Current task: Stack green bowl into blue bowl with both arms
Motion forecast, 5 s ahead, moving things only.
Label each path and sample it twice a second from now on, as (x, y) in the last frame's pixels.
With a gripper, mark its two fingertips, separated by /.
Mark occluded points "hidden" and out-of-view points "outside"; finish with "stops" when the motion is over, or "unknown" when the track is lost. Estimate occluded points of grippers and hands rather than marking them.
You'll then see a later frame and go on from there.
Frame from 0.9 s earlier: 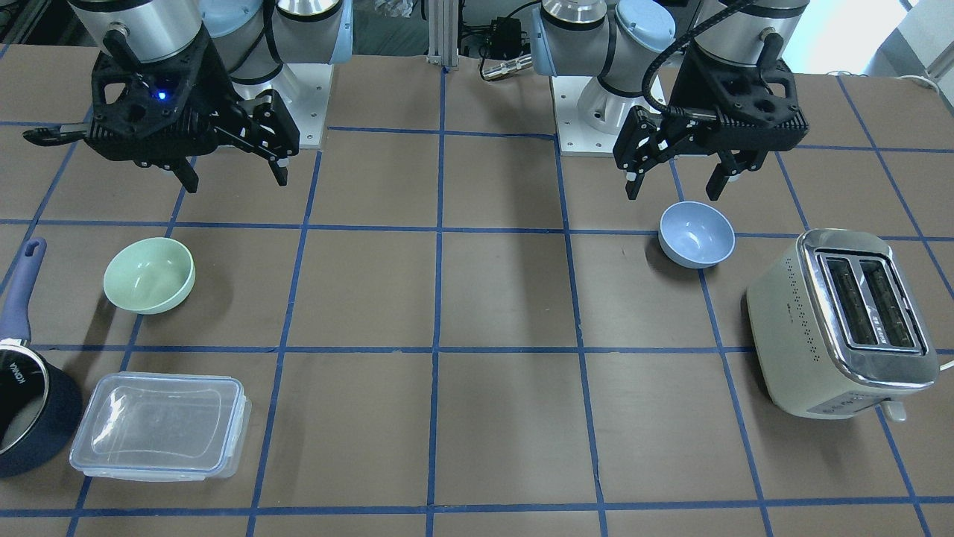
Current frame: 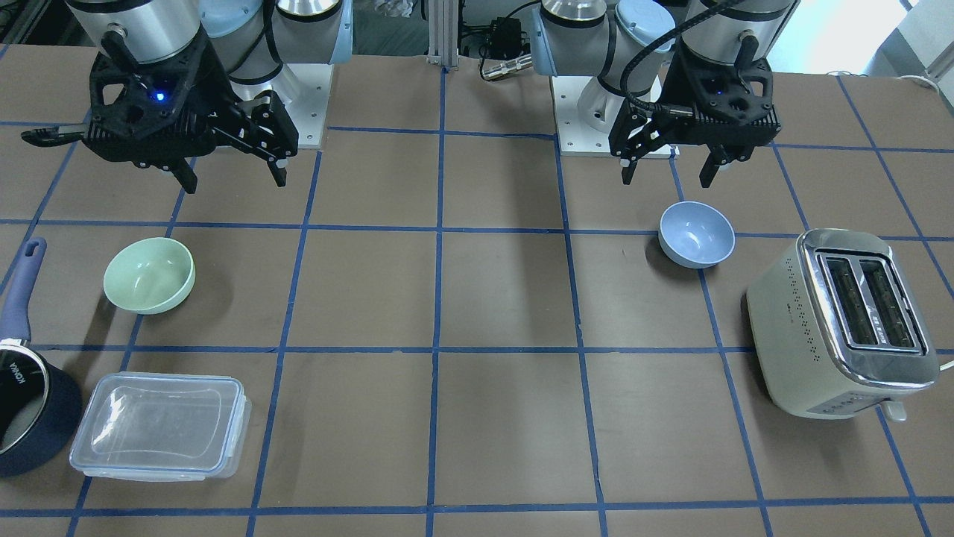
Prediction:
blue bowl: (696, 234) (696, 234) (696, 235) (694, 236) (682, 250) (656, 277) (554, 330) (508, 344) (467, 354) stops
green bowl: (149, 276) (149, 276) (149, 276) (149, 276) (149, 276) (149, 276) (149, 276) (149, 276) (149, 276) (181, 277) (228, 281)
robot's left gripper: (701, 185)/(630, 183) (703, 205)/(647, 210) (680, 231)/(631, 232) (668, 237)/(630, 236) (658, 245)/(655, 245) (618, 270)/(615, 270) (511, 326)/(508, 326) (429, 360)/(426, 360) (424, 351)/(419, 351) (482, 356)/(436, 353) (680, 266)/(600, 256)
robot's right gripper: (279, 181)/(198, 187) (277, 182)/(196, 188) (277, 181)/(195, 187) (273, 183)/(191, 188) (234, 190)/(151, 190) (171, 207)/(90, 212) (113, 241)/(44, 247) (133, 258)/(79, 260) (146, 272)/(110, 274) (132, 275)/(129, 275) (194, 285)/(192, 285)

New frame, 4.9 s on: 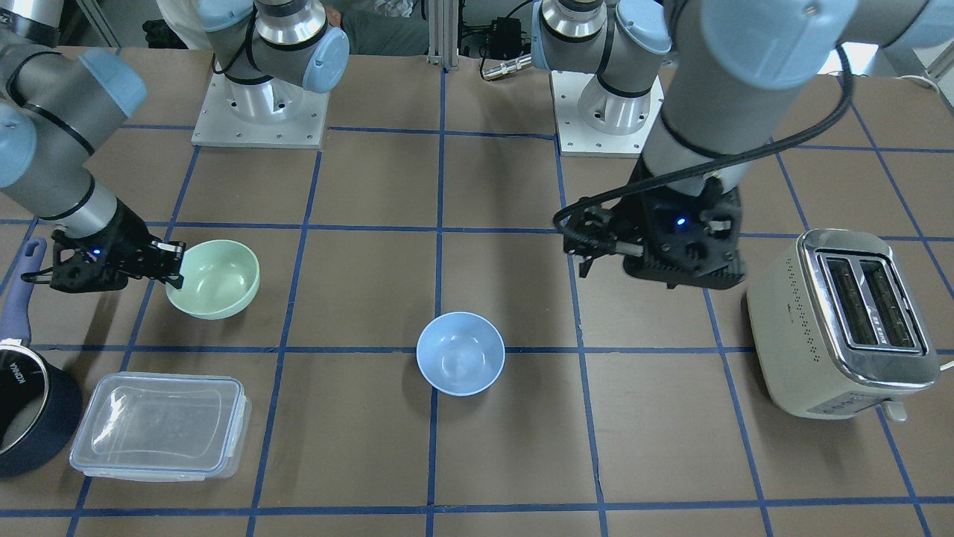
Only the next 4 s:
green bowl: (212, 279) (323, 293) (398, 311) (443, 326) (450, 335) (457, 344) stops
robot's left gripper: (659, 284)/(580, 274) (713, 228)/(630, 221) (700, 240)/(620, 233) (692, 230)/(615, 222) (688, 225)/(613, 216) (686, 224)/(611, 216) (686, 225)/(610, 216) (685, 226)/(610, 219) (701, 215)/(624, 209)
robot's right gripper: (180, 283)/(177, 284) (292, 292)/(289, 292) (370, 310)/(367, 309) (415, 319)/(412, 319) (425, 328)/(419, 328) (437, 331)/(401, 327) (421, 308)/(358, 301) (350, 211)/(276, 206) (296, 161)/(227, 160)

